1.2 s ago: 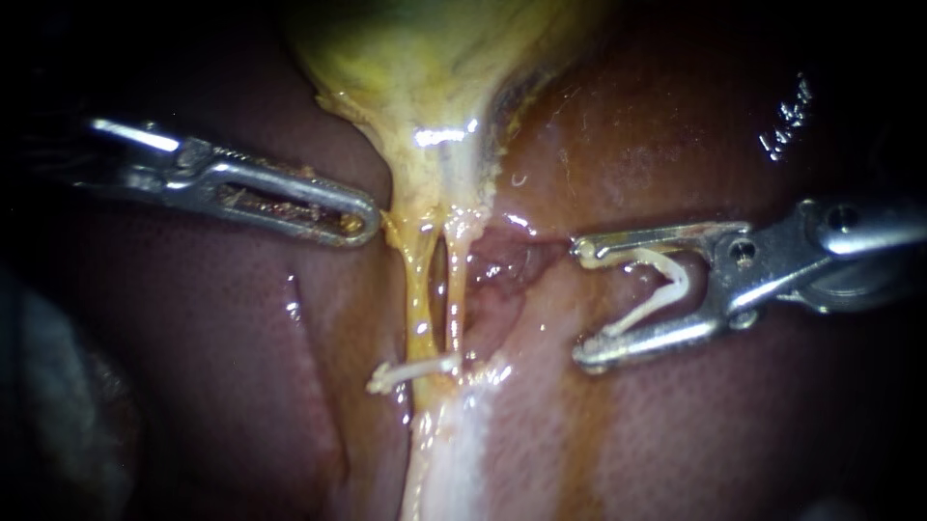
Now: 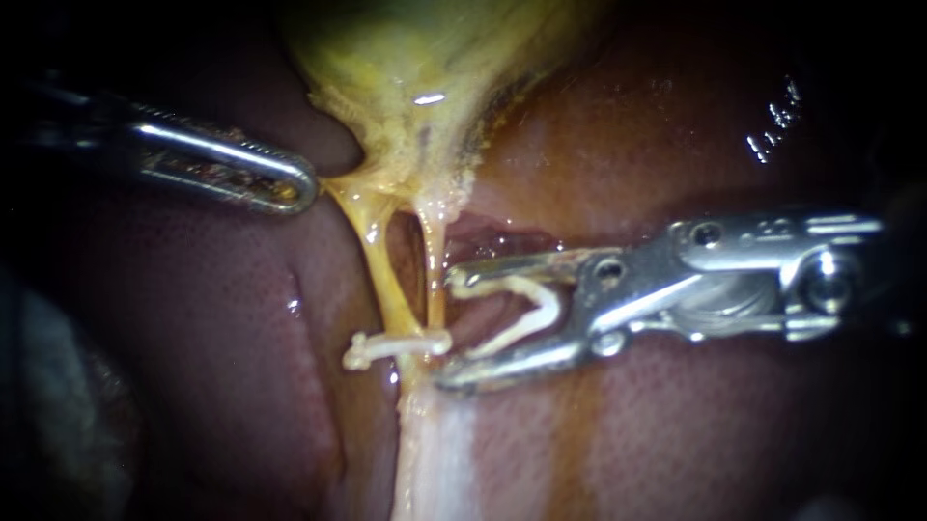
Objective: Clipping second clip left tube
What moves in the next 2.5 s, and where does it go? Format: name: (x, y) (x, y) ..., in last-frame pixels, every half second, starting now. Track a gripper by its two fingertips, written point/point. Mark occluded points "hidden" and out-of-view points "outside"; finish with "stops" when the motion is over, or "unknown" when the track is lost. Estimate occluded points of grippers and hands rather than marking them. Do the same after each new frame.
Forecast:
white surgical clip: (508, 310) (470, 316) (437, 320) (406, 336) (404, 349) (400, 347)
right gripper: (449, 275)/(433, 382) (416, 286)/(398, 378) (387, 296)/(371, 380) (346, 315)/(335, 402) (334, 332)/(326, 409) (329, 344)/(323, 381)

